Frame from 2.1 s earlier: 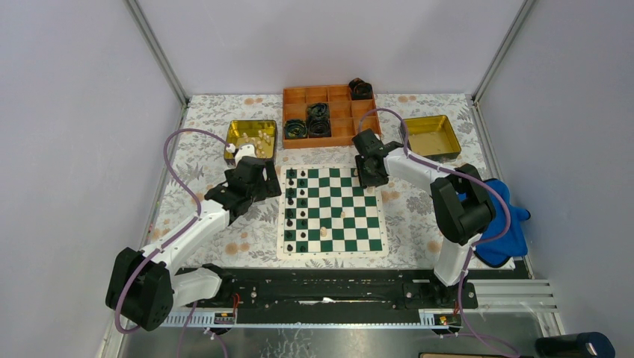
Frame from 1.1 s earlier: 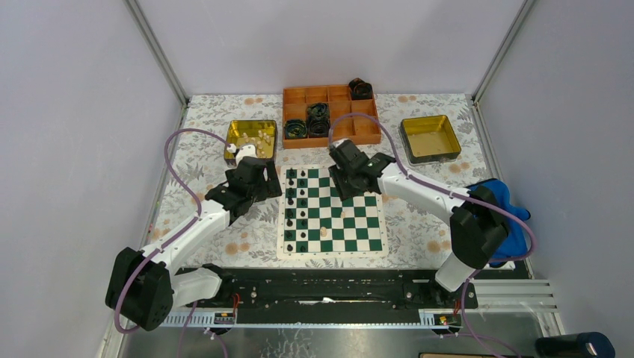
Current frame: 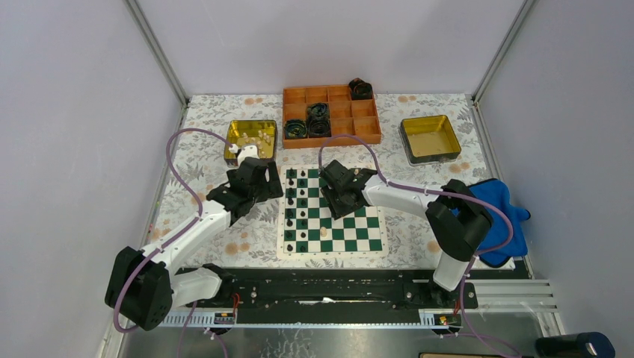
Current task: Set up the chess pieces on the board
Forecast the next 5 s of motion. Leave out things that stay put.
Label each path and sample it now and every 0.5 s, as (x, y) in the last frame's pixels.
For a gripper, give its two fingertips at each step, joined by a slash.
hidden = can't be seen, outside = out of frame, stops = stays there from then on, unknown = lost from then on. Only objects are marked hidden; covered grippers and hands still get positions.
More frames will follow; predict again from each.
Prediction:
robot's right gripper: (336, 216)/(346, 211) (338, 217)/(346, 213) (341, 216)/(344, 215) (342, 214)/(344, 213) (342, 207)/(345, 205) (353, 190)/(355, 190) (357, 191)/(360, 191) (357, 192)/(362, 190) (354, 189)/(364, 186) (334, 195)/(345, 189) (320, 222)/(330, 214)

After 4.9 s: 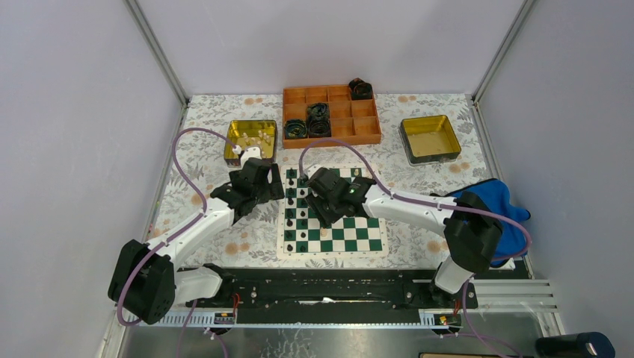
robot's right gripper: (321, 221)/(331, 213) (317, 230)/(327, 221) (317, 231)/(326, 224) (320, 230)/(324, 227) (322, 228)/(324, 226) (327, 220)/(330, 218) (353, 205)/(357, 204) (367, 208)/(370, 207) (369, 206)/(373, 205) stops

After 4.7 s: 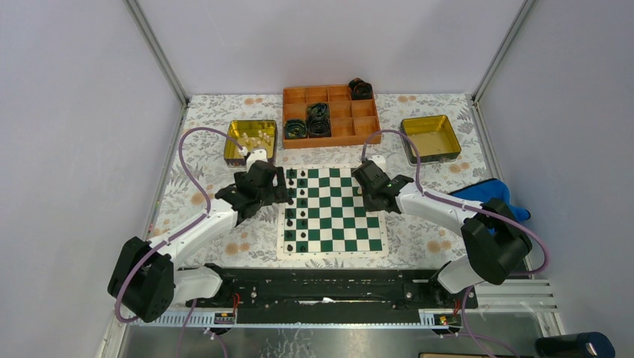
robot's left gripper: (256, 195)/(283, 191) (257, 195)/(283, 192) (257, 195)/(283, 193) (256, 195)/(283, 192) (247, 176)/(273, 165) (233, 183)/(248, 163) (233, 178)/(246, 158) (234, 172)/(245, 153) (237, 168)/(246, 151) (235, 167)/(240, 155) (235, 164)/(240, 155)
robot's right gripper: (370, 204)/(374, 204) (370, 205)/(373, 204) (368, 205)/(375, 204) (368, 206)/(378, 205) (365, 182)/(376, 180) (358, 167)/(369, 164) stops

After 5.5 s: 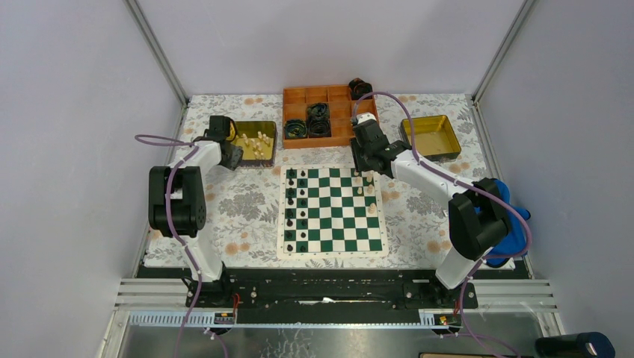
gold tin of white pieces: (252, 143) (251, 148) (251, 156) (249, 166) (247, 177) (246, 186) (245, 189) stops
white chess piece: (245, 139) (245, 144) (245, 150) (243, 160) (241, 171) (240, 179) (239, 182) hidden hidden hidden hidden
robot's left gripper: (234, 163)/(237, 158) (233, 164)/(235, 161) (230, 174)/(232, 171) (227, 185)/(228, 182) (225, 197)/(226, 194) (223, 206)/(224, 203) (221, 214)/(226, 202) (216, 191)/(227, 171) (230, 179)/(241, 170) (232, 182)/(238, 178) (232, 179)/(237, 176)

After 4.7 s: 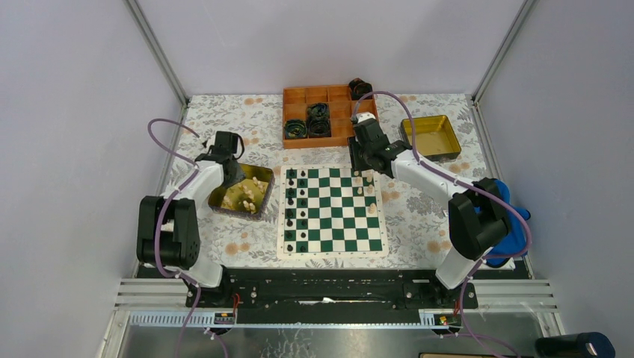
robot's left gripper: (232, 182)/(238, 179) (233, 177)/(237, 175) (234, 177)/(237, 176) (235, 177)/(236, 176) (233, 171)/(234, 171) (231, 156)/(232, 156) (270, 152)/(270, 152) (314, 173)/(315, 173) (349, 200)/(349, 200) (370, 212)/(370, 212) (372, 218)/(373, 218)
robot's right gripper: (354, 163)/(364, 161) (354, 163)/(364, 161) (354, 163)/(364, 161) (354, 163)/(364, 161) (354, 163)/(364, 161) (356, 162)/(366, 160) (378, 150)/(389, 150) (401, 142)/(412, 144) (410, 141)/(420, 144) (423, 142)/(433, 146) (427, 141)/(437, 145)

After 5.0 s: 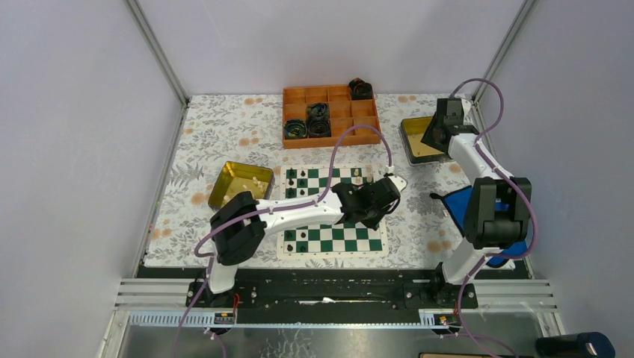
robot's left gripper: (372, 218)/(373, 218) (375, 214)/(375, 214) (376, 212)/(377, 212) (376, 213)/(376, 213) (372, 216)/(372, 216) (367, 215)/(373, 220) (365, 210)/(373, 215) (321, 174)/(341, 177) (242, 171)/(260, 162) (235, 183)/(245, 176) (242, 184)/(249, 178)

